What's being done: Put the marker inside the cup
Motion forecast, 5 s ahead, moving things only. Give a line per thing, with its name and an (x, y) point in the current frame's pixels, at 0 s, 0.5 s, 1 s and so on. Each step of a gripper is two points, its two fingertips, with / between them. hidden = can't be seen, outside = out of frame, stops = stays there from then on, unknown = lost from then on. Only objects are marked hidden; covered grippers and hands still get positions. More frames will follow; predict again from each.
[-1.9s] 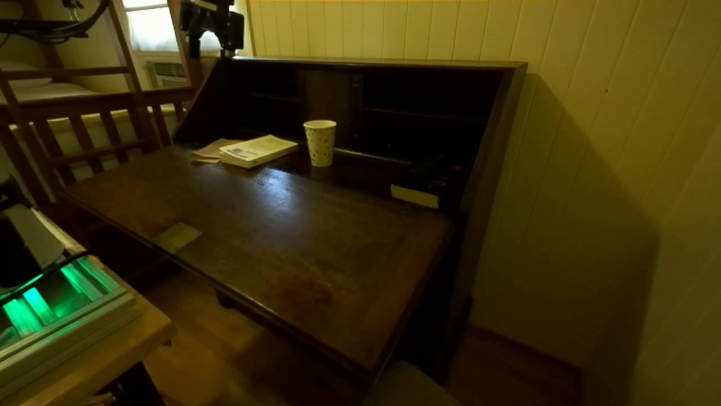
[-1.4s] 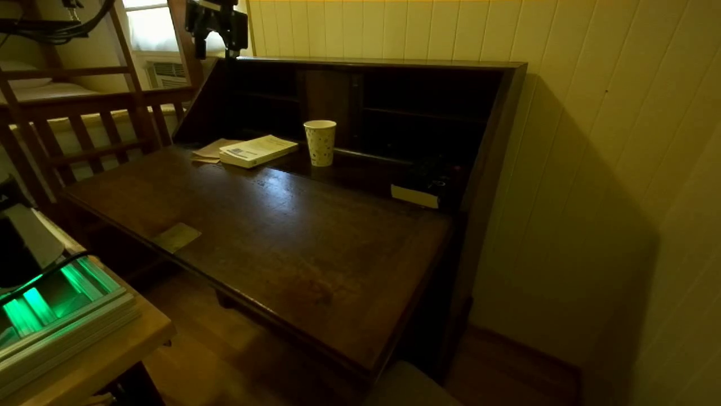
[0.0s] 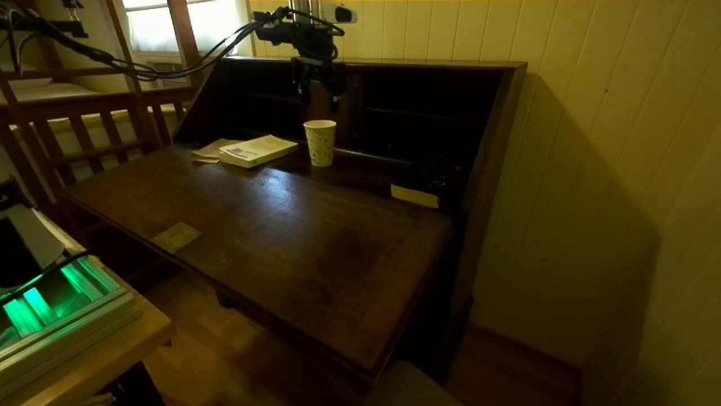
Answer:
gripper: (334, 110)/(308, 104) (338, 109)/(313, 103) (357, 113)/(333, 109) (370, 120)/(347, 116) (380, 132)/(357, 126) (385, 139)/(361, 133) (388, 141)/(364, 134) (389, 143)/(366, 137) (390, 145)/(368, 138) (387, 147)/(372, 142) (381, 147)/(378, 146)

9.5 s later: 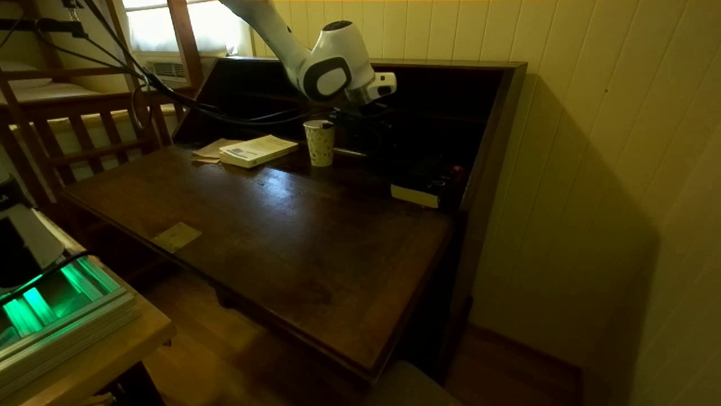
grey marker with black cap: (381, 157) (381, 157) (381, 157) (381, 157) (381, 155) (380, 153) (376, 150) (373, 147) (368, 141) (363, 135) (357, 128)
gripper: (390, 149)/(377, 144) (392, 150)/(379, 145) (392, 150)/(381, 145) (389, 148)/(385, 147) (388, 149)/(383, 147) (386, 149)/(382, 148) (372, 149)/(368, 148) (366, 146)/(362, 145) (363, 141)/(359, 140) (353, 133)/(349, 132) (347, 126)/(343, 125)

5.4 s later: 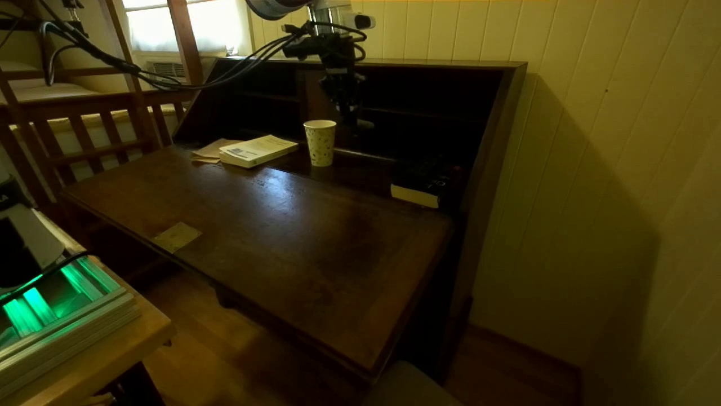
grey marker with black cap: (358, 122) (357, 113) (348, 107) (339, 100) (333, 99) (329, 101) (325, 103) (322, 106) (320, 111) (321, 114) (322, 122)
gripper: (351, 119)/(346, 119) (355, 109)/(348, 111) (352, 101)/(345, 103) (342, 96)/(336, 99) (337, 90)/(331, 93) (333, 88)/(327, 91) (331, 90)/(325, 93) (330, 89)/(325, 92) (328, 95)/(323, 98) (329, 99)/(324, 102) (328, 106)/(324, 109)

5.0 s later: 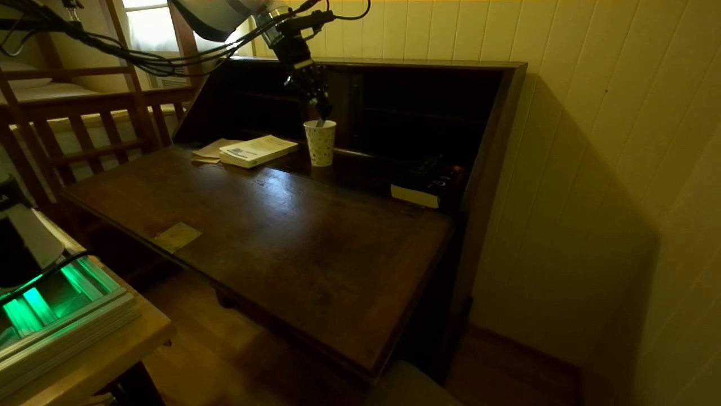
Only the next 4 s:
grey marker with black cap: (322, 122) (322, 128) (321, 132) (321, 135) stops
gripper: (328, 106)/(324, 109) (329, 109)/(325, 112) (330, 112)/(325, 115) (331, 113)/(323, 118) (334, 105)/(315, 117) (333, 101)/(312, 115) (329, 94)/(302, 108) (333, 79)/(302, 92) (331, 74)/(301, 82)

